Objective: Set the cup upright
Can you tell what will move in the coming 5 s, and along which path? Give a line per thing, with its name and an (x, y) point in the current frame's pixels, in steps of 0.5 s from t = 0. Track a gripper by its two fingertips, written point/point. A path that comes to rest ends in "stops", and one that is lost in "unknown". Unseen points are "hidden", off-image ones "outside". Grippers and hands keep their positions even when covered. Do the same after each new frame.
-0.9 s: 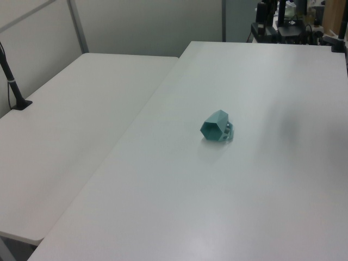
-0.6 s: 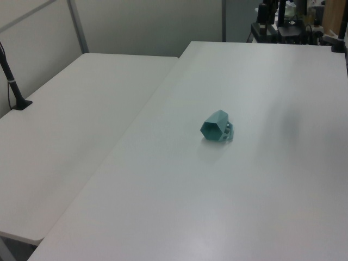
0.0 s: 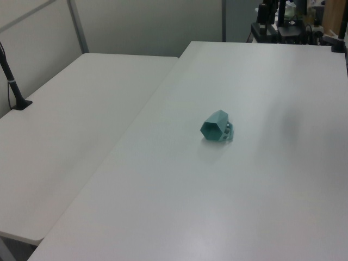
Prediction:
teal hexagonal cup: (217, 126) (217, 126) (217, 126) (217, 126) (217, 126) (217, 126) (217, 126) (217, 126) (217, 126) (217, 124) (212, 118)
gripper: (271, 23)/(263, 33) (250, 29)/(240, 42) (232, 53)/(221, 73) (219, 81)/(212, 107) (215, 102)/(211, 128) (215, 104)/(211, 129) (216, 107)/(213, 129) (215, 114)/(213, 129) (212, 115)/(212, 119) (215, 111)/(214, 115) (215, 107)/(215, 108)

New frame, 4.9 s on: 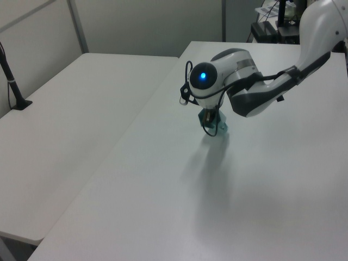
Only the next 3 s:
teal hexagonal cup: (213, 121) (212, 110) (230, 97) (247, 92) (256, 102) stops
gripper: (215, 108)/(214, 110) (215, 99)/(214, 100) (236, 71)/(236, 71) (255, 87)/(254, 88) (261, 94)/(261, 94) (266, 89)/(258, 94) (272, 49)/(259, 58)

